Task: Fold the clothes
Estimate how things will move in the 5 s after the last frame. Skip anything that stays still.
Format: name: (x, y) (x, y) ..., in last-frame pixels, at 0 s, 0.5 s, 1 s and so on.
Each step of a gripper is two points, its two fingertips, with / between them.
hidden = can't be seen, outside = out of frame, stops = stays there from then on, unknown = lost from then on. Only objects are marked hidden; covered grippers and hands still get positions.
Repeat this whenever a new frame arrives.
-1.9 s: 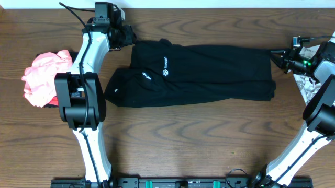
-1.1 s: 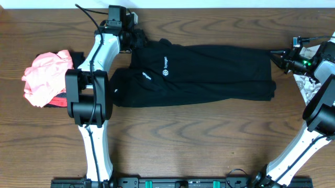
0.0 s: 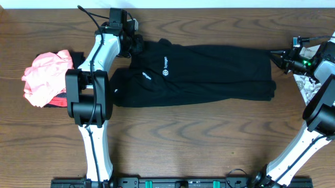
black shirt: (192, 75) (192, 77) (191, 80) (187, 82) (186, 84) (186, 85) (186, 85) (186, 85) (186, 87) (186, 90) (186, 90)
robot's left gripper: (142, 47)/(143, 47) (141, 49)/(142, 49) (138, 58)/(138, 58) (133, 62)/(134, 62) (129, 72)/(129, 72) (123, 81)/(129, 80) (123, 75)/(130, 74) (148, 55)/(148, 55) (148, 86)/(149, 86) (147, 89)/(148, 89) (147, 90)/(147, 90)
robot's right gripper: (268, 52)/(268, 52) (268, 52)/(268, 52) (273, 51)/(273, 51) (270, 61)/(270, 61) (268, 80)/(268, 80) (269, 83)/(270, 85) (270, 83)/(270, 85) (270, 86)/(270, 86) (270, 86)/(270, 86) (273, 85)/(273, 85) (285, 65)/(285, 65)

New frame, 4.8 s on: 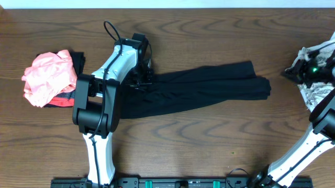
black shirt: (186, 90) (186, 90) (186, 90) (186, 90) (186, 91) (185, 91) (186, 91) (188, 90) (191, 89) (197, 88) (208, 87)
robot's left gripper: (146, 90)/(147, 90) (147, 90)/(147, 90) (147, 90)/(147, 90) (146, 90)/(147, 90) (147, 89)/(147, 89) (144, 81)/(147, 81) (143, 71)/(148, 71) stops
robot's right gripper: (284, 73)/(284, 73) (256, 62)/(256, 62) (244, 82)/(244, 82) (247, 88)/(247, 88) (260, 89)/(260, 89) (271, 82)/(281, 88) (268, 87)/(282, 94) (259, 88)/(271, 95) (254, 92)/(254, 92) (279, 75)/(280, 75) (269, 64)/(269, 64)

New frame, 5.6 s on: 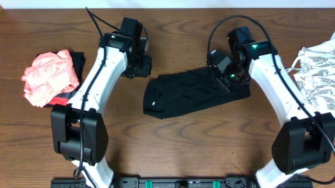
black shirt: (196, 92) (196, 92) (196, 92) (196, 92) (196, 92) (196, 92) (196, 92) (198, 92) (203, 93) (208, 94) (211, 95)
robot's left gripper: (143, 71)/(148, 72) (143, 72)/(148, 73) (143, 72)/(148, 73) (143, 72)/(148, 73) (143, 72)/(148, 73) (143, 72)/(148, 73) (148, 73)/(153, 74) (193, 89)/(197, 91) (213, 107)/(217, 109) (217, 105)/(221, 108) (203, 96)/(208, 98)
robot's right gripper: (220, 84)/(221, 84) (220, 88)/(227, 82) (225, 79)/(237, 73) (222, 81)/(228, 78) (208, 68)/(208, 68) (195, 74)/(199, 71) (209, 73)/(215, 70) (226, 80)/(230, 79) (227, 88)/(231, 87) (242, 98)/(246, 98) (239, 98)/(246, 99)

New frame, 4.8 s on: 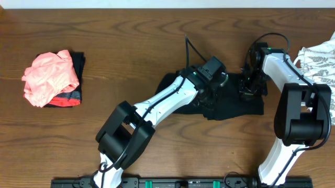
black shirt: (211, 95) (210, 95) (210, 95) (210, 95) (211, 95) (210, 95) (199, 92) (187, 89) (166, 82) (173, 82) (184, 84)
robot's left gripper: (215, 103)/(219, 106) (168, 76)/(176, 77) (155, 75)/(166, 75) (156, 84)/(166, 84) (170, 96)/(178, 94) (172, 91)/(172, 90) (143, 73)/(143, 73) (143, 73)/(143, 73) (127, 62)/(128, 62) (144, 57)/(144, 57) (203, 67)/(203, 67)
robot's right gripper: (241, 99)/(247, 100) (236, 83)/(245, 83) (217, 89)/(224, 88) (216, 98)/(223, 96) (216, 97)/(223, 96) (215, 97)/(223, 96) (215, 88)/(223, 86) (215, 88)/(223, 86) (220, 85)/(227, 83) (220, 85)/(227, 83) (239, 85)/(246, 85)

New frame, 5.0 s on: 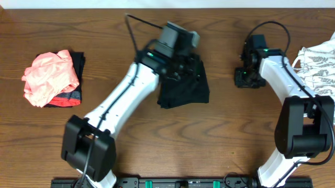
black shirt: (184, 84) (183, 84) (183, 83) (183, 83) (183, 83) (183, 83) (183, 83) (183, 83) (187, 81) (193, 77) (191, 78)
robot's left gripper: (203, 67)/(203, 67) (203, 78)/(206, 79) (201, 75)/(211, 77) (156, 60)/(165, 59) (154, 67)/(163, 66) (154, 67)/(164, 66) (154, 67)/(164, 66) (154, 67)/(164, 66) (154, 67)/(164, 67) (154, 67)/(164, 67) (168, 61)/(177, 61)
robot's right gripper: (239, 85)/(246, 85) (242, 87)/(249, 87) (241, 87)/(247, 87) (211, 71)/(211, 71) (193, 68)/(201, 65) (201, 72)/(208, 71) (197, 74)/(204, 73) (200, 74)/(200, 74) (215, 63)/(215, 63) (212, 68)/(213, 68) (220, 73)/(220, 73)

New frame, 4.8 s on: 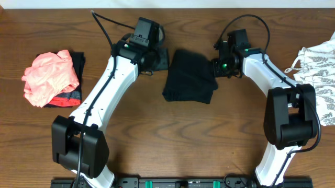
black shirt: (191, 78) (190, 78) (190, 78) (190, 78) (188, 79) (186, 79) (184, 80) (182, 80) (182, 80) (180, 81) (179, 82)
robot's left gripper: (162, 62)/(171, 62) (171, 58)/(180, 58) (180, 77)/(189, 77) (178, 82)/(187, 82) (174, 90)/(182, 90) (169, 92)/(177, 91) (158, 76)/(166, 75) (168, 58)/(177, 58) (179, 69)/(186, 69) (180, 69)/(188, 69) (174, 69)/(182, 68)
robot's right gripper: (212, 71)/(213, 71) (225, 73)/(225, 73) (215, 38)/(215, 38) (190, 54)/(190, 54) (188, 66)/(188, 66) (188, 66)/(188, 66) (187, 67)/(189, 67) (190, 49)/(191, 49) (201, 77)/(201, 77) (200, 99)/(200, 99) (200, 99)/(200, 99)

